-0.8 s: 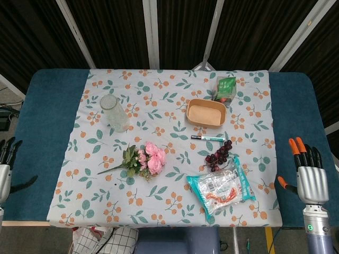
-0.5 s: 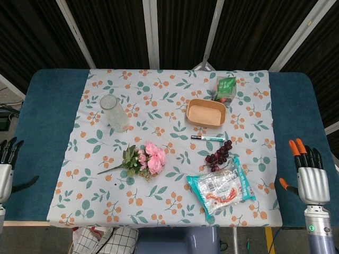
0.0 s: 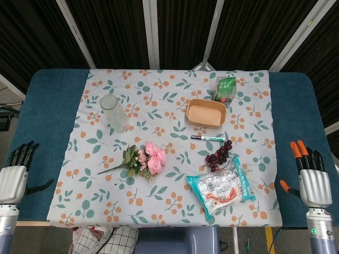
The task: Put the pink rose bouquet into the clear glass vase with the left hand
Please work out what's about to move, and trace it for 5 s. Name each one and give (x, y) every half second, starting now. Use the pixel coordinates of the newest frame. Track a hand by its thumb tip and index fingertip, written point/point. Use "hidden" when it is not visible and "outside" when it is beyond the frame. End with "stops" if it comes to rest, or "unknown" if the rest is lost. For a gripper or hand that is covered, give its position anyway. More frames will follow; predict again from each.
pink rose bouquet: (142, 161) (142, 161) (142, 161) (142, 161) (146, 162) (144, 157) (141, 131) (131, 102) (118, 73) (120, 73) (122, 74)
left robot hand: (53, 180)/(39, 143) (99, 177)/(93, 140) (137, 176)/(133, 142) (146, 174)/(146, 141) (151, 170)/(151, 146) (150, 161)/(148, 139) (139, 141)/(139, 111) (123, 116)/(124, 80) (108, 90)/(104, 49) (111, 89)/(106, 53) (115, 90)/(108, 55)
right robot hand: (281, 180)/(292, 142) (281, 181)/(292, 142) (281, 181)/(293, 142) (283, 180)/(296, 142) (283, 180)/(296, 142) (281, 181)/(295, 142) (280, 181)/(292, 142) (279, 179)/(291, 142) (284, 176)/(299, 139) (287, 175)/(303, 139) (288, 174)/(306, 139)

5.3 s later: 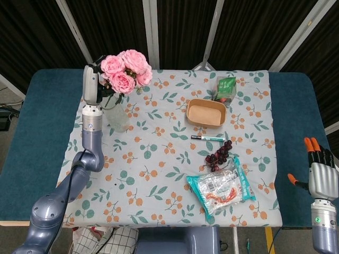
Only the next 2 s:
pink rose bouquet: (123, 75) (121, 87) (109, 94) (96, 101) (94, 101)
left robot hand: (116, 91)/(110, 57) (111, 99)/(117, 63) (100, 109)/(97, 68) (85, 114)/(72, 76) (51, 149)/(38, 121)
right robot hand: (289, 174)/(306, 139) (289, 174)/(307, 138) (287, 174)/(305, 138) (286, 175)/(304, 138) (283, 179)/(296, 141)

